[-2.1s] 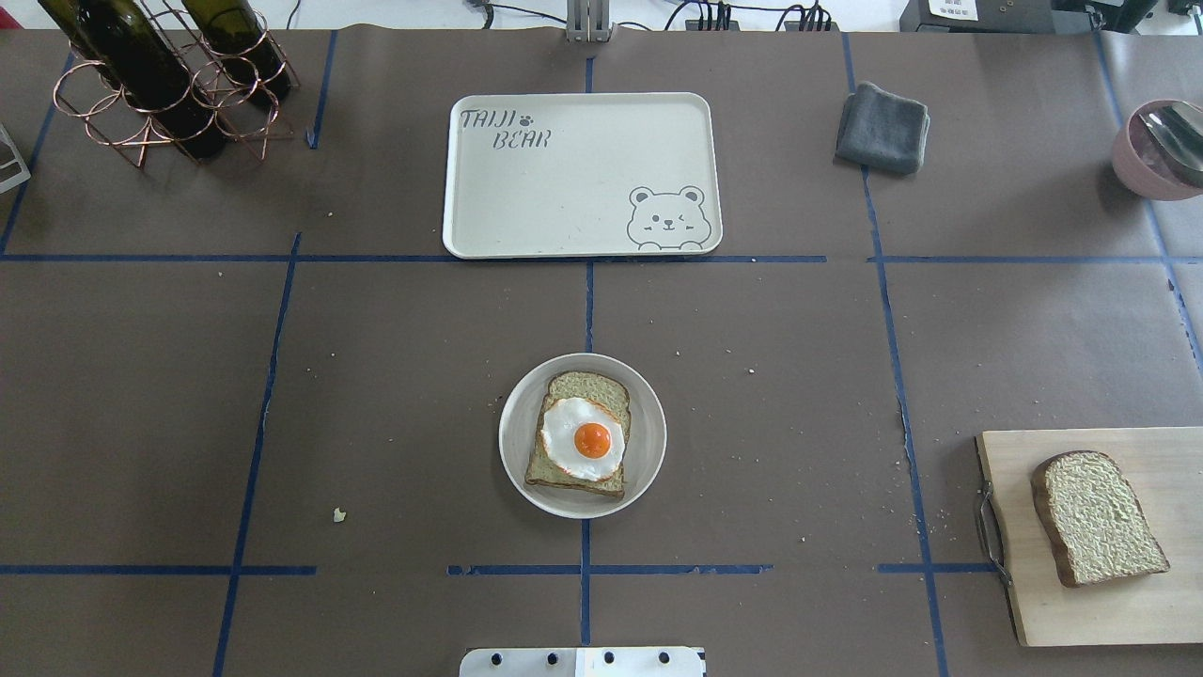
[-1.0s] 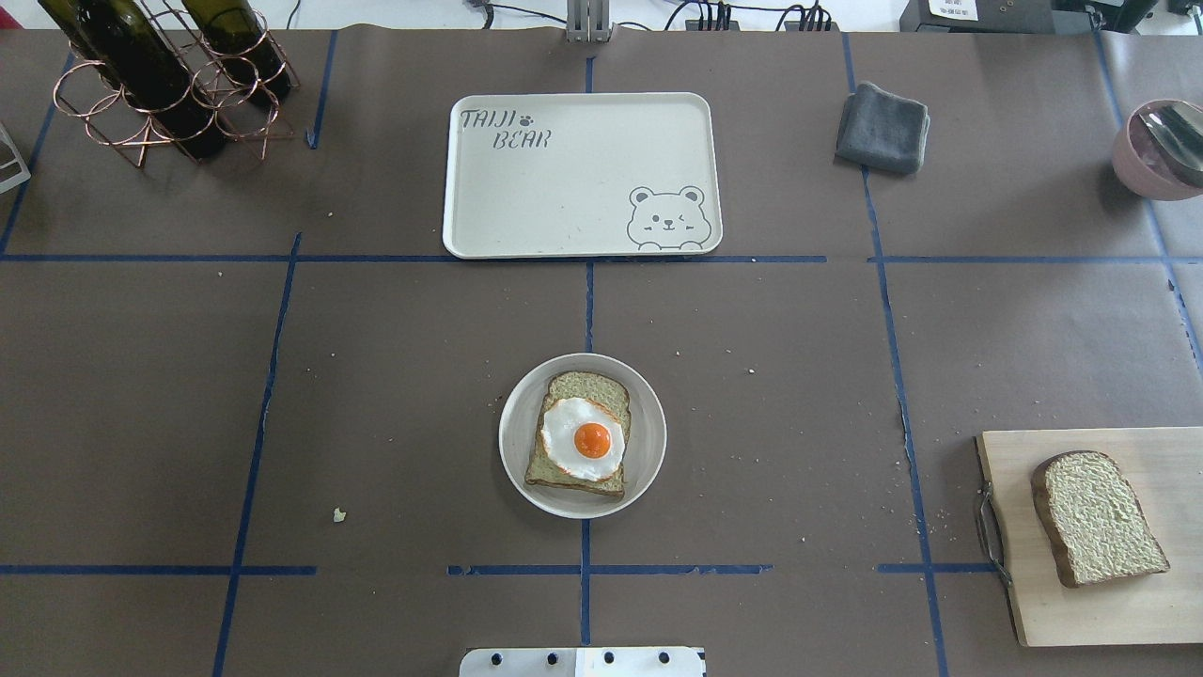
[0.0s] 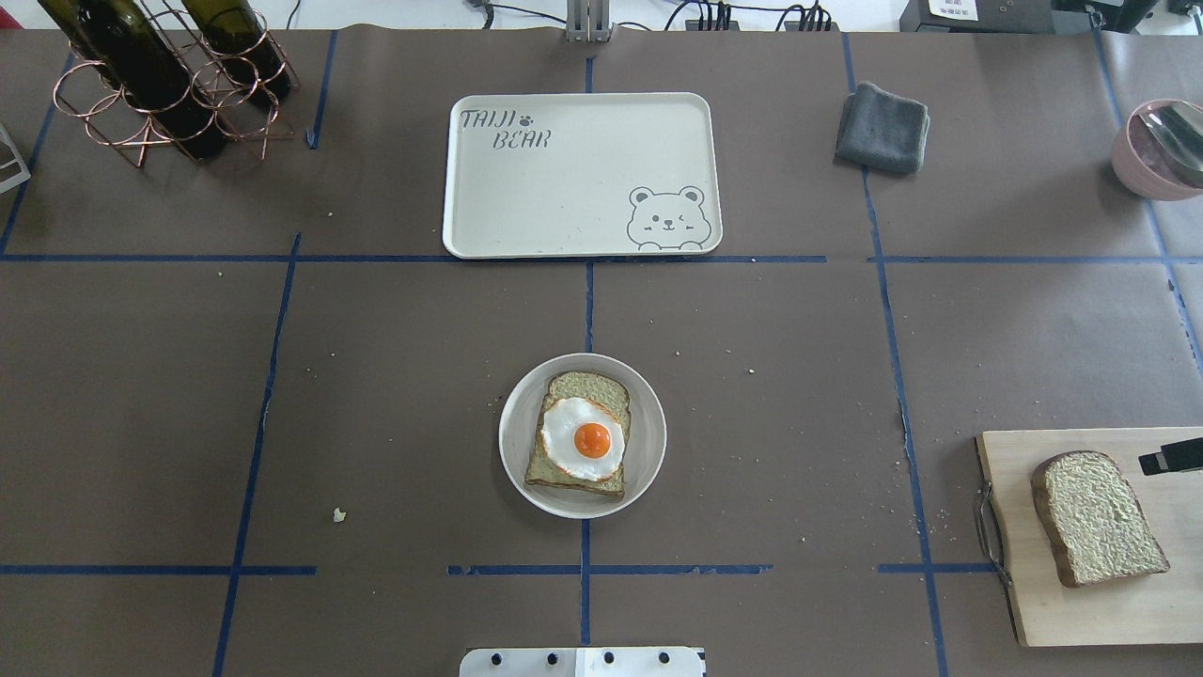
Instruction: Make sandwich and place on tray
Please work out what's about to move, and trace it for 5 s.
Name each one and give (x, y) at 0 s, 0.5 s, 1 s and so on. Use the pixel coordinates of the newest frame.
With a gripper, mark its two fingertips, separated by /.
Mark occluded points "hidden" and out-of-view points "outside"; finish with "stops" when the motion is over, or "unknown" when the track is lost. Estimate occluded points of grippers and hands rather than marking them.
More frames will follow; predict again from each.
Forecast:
plain bread slice: (1098, 517) (1098, 517) (1098, 517) (1092, 517) (1082, 515) (1027, 466) (900, 383) (711, 368) (584, 410) (578, 420) (575, 423)
robot's right gripper: (1145, 464)/(1201, 461) (1108, 492)/(1158, 492) (1110, 499)/(1155, 500) (1119, 503)/(1138, 503) (1118, 503)/(1123, 503) (1083, 464)/(1086, 464) (939, 371)/(941, 372) (746, 361)/(748, 362) (632, 407)/(633, 408) (624, 419)/(626, 420) (621, 418)/(628, 423)

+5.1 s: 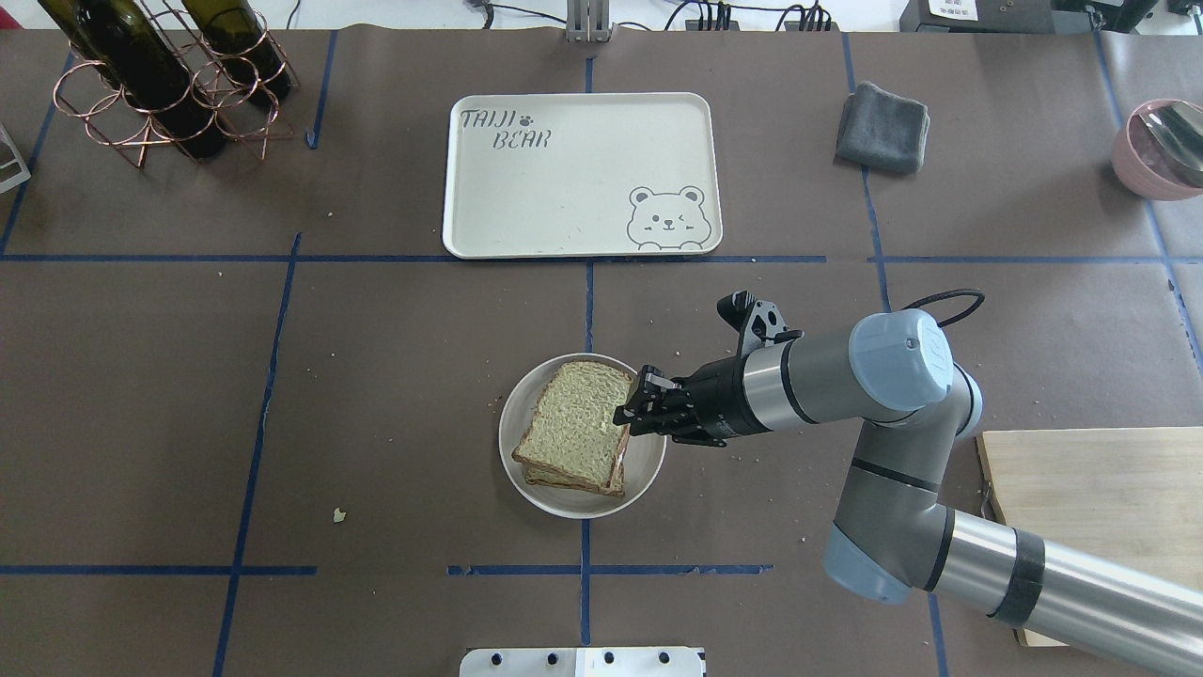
plain bread slice: (575, 423) (575, 423) (575, 423) (575, 423) (575, 423) (580, 415) (595, 391) (610, 367) (622, 317) (620, 212) (589, 156)
round white plate: (583, 434) (583, 434) (583, 434) (583, 434) (583, 434) (587, 428) (600, 407) (613, 387) (625, 339) (625, 232) (591, 173)
egg-topped bread slice: (579, 434) (579, 434) (579, 434) (579, 434) (579, 434) (584, 428) (599, 409) (614, 390) (627, 342) (627, 236) (594, 176)
fried egg: hidden hidden hidden hidden hidden hidden hidden hidden (628, 334) (629, 227) (596, 169)
robot's left gripper: outside (14, 266)/(62, 276) (272, 363)/(326, 359) (452, 453)/(506, 444) (480, 454)/(514, 448) (491, 444)/(521, 439) (510, 438)/(526, 435) (529, 426)/(534, 424) (571, 380)/(575, 377) (581, 278)/(583, 275) (558, 228)/(560, 225)
robot's right gripper: (620, 416)/(632, 424) (688, 332)/(736, 371) (875, 272)/(924, 315) (994, 289)/(1043, 320) (1012, 300)/(1062, 329) (1014, 304)/(1064, 333) (1015, 305)/(1065, 334) (1016, 306)/(1066, 335) (1021, 310)/(1071, 339) (1051, 315)/(1100, 344) (1068, 317)/(1116, 347)

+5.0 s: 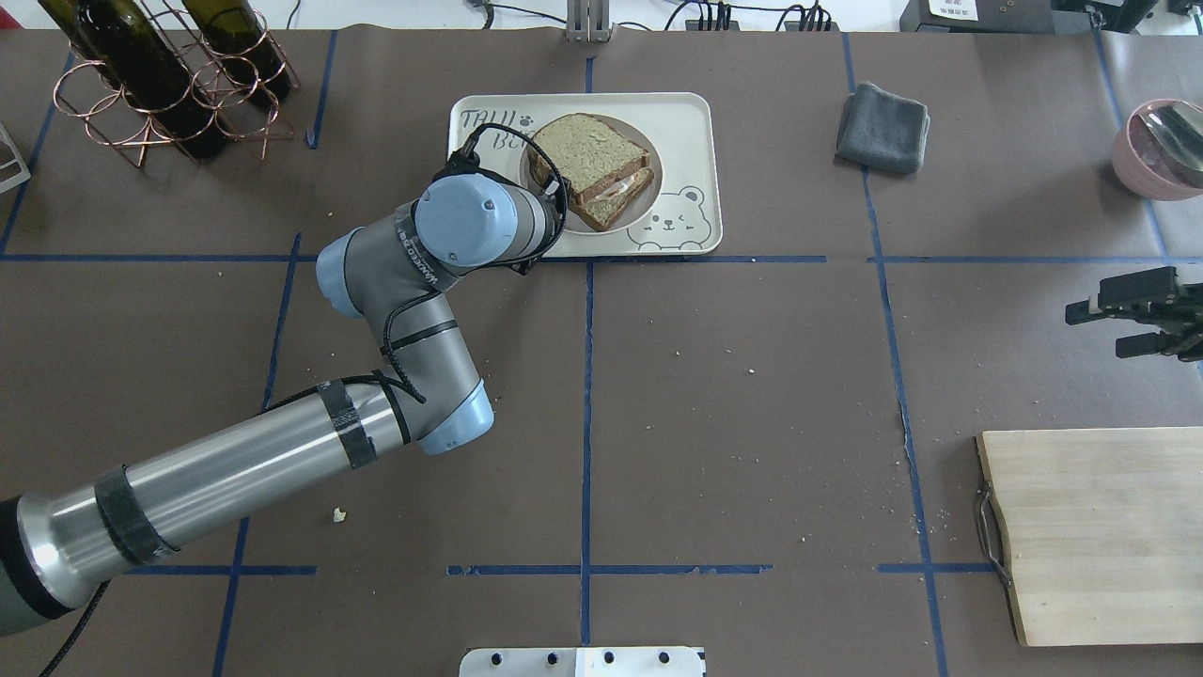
robot's left gripper: (559, 230)/(561, 226) (554, 233)/(566, 214) (520, 268)/(540, 241) (424, 306)/(453, 289) (200, 266)/(234, 270) outside outside outside outside outside outside
robot's right gripper: (1067, 317)/(1115, 347) (1071, 316)/(1118, 347) (1077, 311)/(1124, 343) (1105, 308)/(1152, 337) (1176, 303)/outside outside outside outside stops

